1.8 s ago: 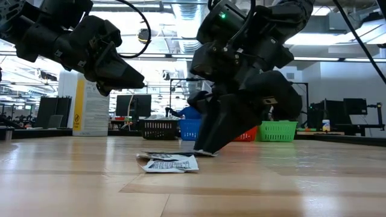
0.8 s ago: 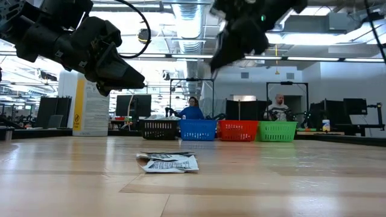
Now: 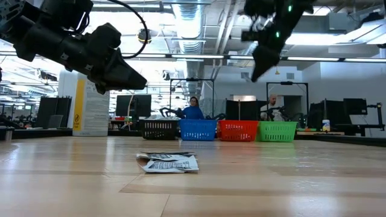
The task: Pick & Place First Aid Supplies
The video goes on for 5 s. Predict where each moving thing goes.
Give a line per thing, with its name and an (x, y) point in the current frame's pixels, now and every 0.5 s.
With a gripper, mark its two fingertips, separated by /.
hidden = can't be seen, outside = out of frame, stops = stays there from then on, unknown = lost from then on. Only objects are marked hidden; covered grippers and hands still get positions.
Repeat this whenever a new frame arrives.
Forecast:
white first aid packet: (250, 81) (260, 103) (268, 121) hidden hidden hidden hidden hidden hidden hidden hidden
white first aid packet: (169, 154) (169, 154) (169, 154) (169, 154) (169, 154) (169, 154) (169, 154) (165, 154) (174, 154) (205, 149) (211, 150)
white printed packet: (163, 157) (163, 157) (163, 157) (163, 157) (163, 157) (163, 157) (163, 157) (156, 157) stops
robot's left gripper: (145, 87)/(146, 83) (146, 89)/(149, 86) (146, 90)/(149, 87) (148, 90)/(149, 86) (143, 85)/(142, 79) (123, 77)/(118, 68) (113, 73)/(106, 61) (112, 73)/(105, 61) (113, 73)/(107, 62) stops
robot's right gripper: (249, 80)/(249, 80) (269, 111)/(269, 111) (264, 111)/(266, 111) (239, 95)/(240, 95) (226, 67)/(220, 71) (176, 103)/(170, 103) (182, 137)/(175, 136) (188, 188)/(186, 185) (185, 182)/(185, 182) (216, 155)/(216, 155) (198, 112)/(196, 112)

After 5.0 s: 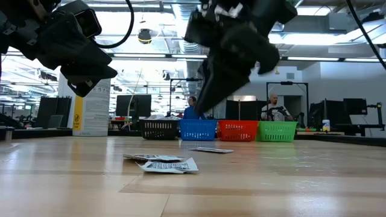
white first aid packet: (211, 150) (211, 150) (210, 149) (210, 148) (191, 77) hidden hidden (187, 69) hidden hidden hidden
robot's left gripper: (115, 74)/(109, 63) (115, 74)/(109, 63) (115, 74)/(109, 63) (115, 74)/(109, 63) (115, 74)/(109, 63) (115, 74)/(110, 63) (119, 75)/(114, 65) (133, 80)/(131, 74) (135, 89)/(135, 84) (135, 89)/(135, 83) (129, 87)/(128, 80)
robot's right gripper: (198, 112)/(196, 112) (212, 173)/(209, 166) (212, 169)/(211, 166) (209, 159)/(209, 159) (166, 61)/(166, 61) outside outside (178, 70)/(178, 70) (188, 85)/(191, 86) (195, 87)/(199, 90) (171, 51)/(167, 58)

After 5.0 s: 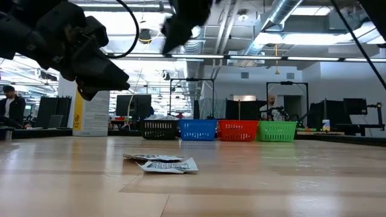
white printed packet: (153, 158) (153, 158) (153, 158) (152, 159) (152, 158) (163, 120) (195, 86) (236, 70) (237, 95) (227, 118) hidden
crinkled white printed packet: (169, 166) (169, 166) (169, 166) (169, 161) (163, 160) (155, 167) (154, 170) stops
robot's left gripper: (129, 87)/(128, 80) (119, 85)/(116, 77) (107, 83)/(101, 73) (106, 82)/(99, 72) (106, 82)/(100, 72) (106, 82)/(100, 72) (108, 85)/(102, 77) (124, 85)/(124, 81) (134, 93)/(138, 92) (136, 96)/(140, 95) (140, 100)/(141, 96)
robot's right gripper: (171, 51)/(167, 58) (144, 80)/(141, 86) (165, 152)/(150, 149) (159, 176)/(146, 169) (160, 184)/(158, 181) (171, 148)/(171, 148) (194, 70)/(194, 70) (232, 69)/(232, 69) (236, 92)/(236, 92) (232, 93)/(233, 93) (217, 78)/(217, 83)

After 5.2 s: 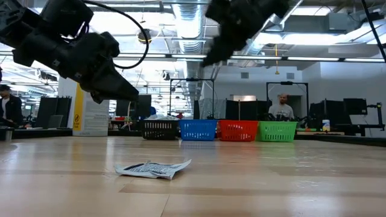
crinkled white printed packet: (154, 170) (154, 170) (154, 169) (149, 160) (145, 151) (165, 159) (177, 163) (177, 164) (175, 160) (184, 91) hidden
robot's left gripper: (138, 99)/(138, 95) (125, 94)/(123, 87) (118, 90)/(115, 82) (113, 88)/(109, 79) (113, 89)/(110, 80) (113, 89)/(110, 80) (113, 89)/(109, 80) (111, 94)/(108, 85) stops
robot's right gripper: (206, 65)/(203, 68) (179, 71)/(174, 76) (180, 139)/(168, 137) (192, 194)/(177, 183) (179, 183)/(179, 182) (195, 106)/(195, 106) (174, 83)/(172, 90) (174, 169)/(170, 167) (179, 188)/(177, 185) (171, 96)/(171, 96) outside

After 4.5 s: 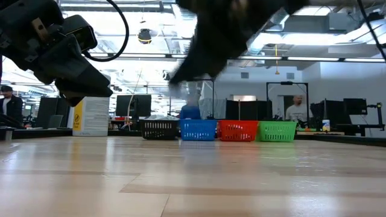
crinkled white printed packet: (184, 91) hidden hidden hidden hidden hidden (259, 43) (254, 93) (265, 121) hidden hidden
robot's left gripper: (111, 94)/(107, 85) (112, 94)/(109, 86) (113, 93)/(110, 85) (133, 71)/(133, 62) (146, 75)/(147, 71) (150, 77)/(153, 75) (145, 79)/(149, 78) (147, 77)/(151, 75) (150, 74)/(154, 72) (144, 61)/(146, 56) (107, 32)/(104, 25)
robot's right gripper: (171, 96)/(171, 96) outside outside outside outside outside outside (246, 85)/(246, 85) (261, 113)/(261, 113) (252, 87)/(254, 90) (261, 53)/(262, 57)

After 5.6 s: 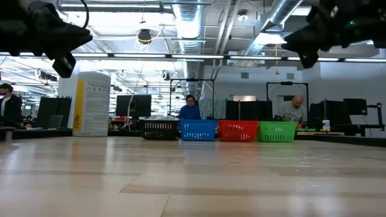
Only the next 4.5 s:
robot's right gripper: (282, 39)/(280, 44) (290, 64)/(289, 70) (292, 69)/(291, 75) stops

